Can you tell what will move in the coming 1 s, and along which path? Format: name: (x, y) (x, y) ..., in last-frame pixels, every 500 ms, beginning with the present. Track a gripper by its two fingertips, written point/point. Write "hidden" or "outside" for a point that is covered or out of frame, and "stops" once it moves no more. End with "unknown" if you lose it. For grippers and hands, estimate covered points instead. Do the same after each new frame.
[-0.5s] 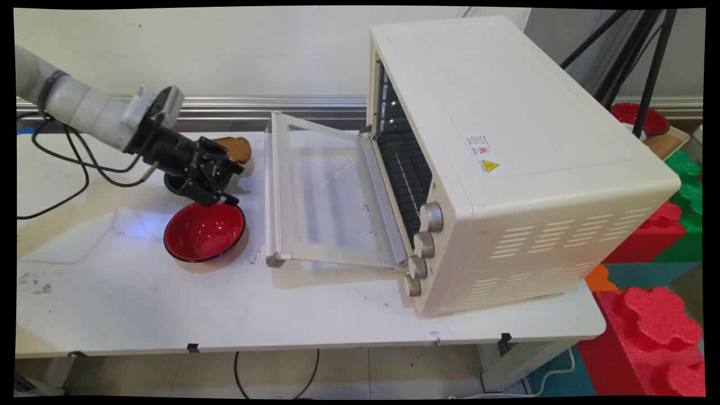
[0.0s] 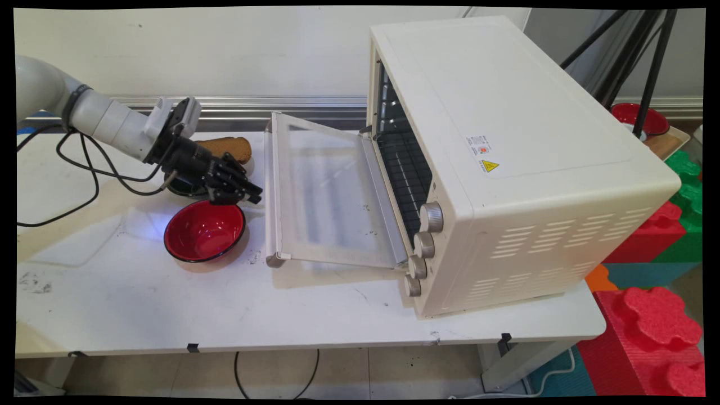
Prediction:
glass toaster oven door: (328, 192) (328, 190) (335, 176)
black robot gripper: (261, 190)/(258, 201) (267, 177)/(265, 187) (279, 151)/(277, 160)

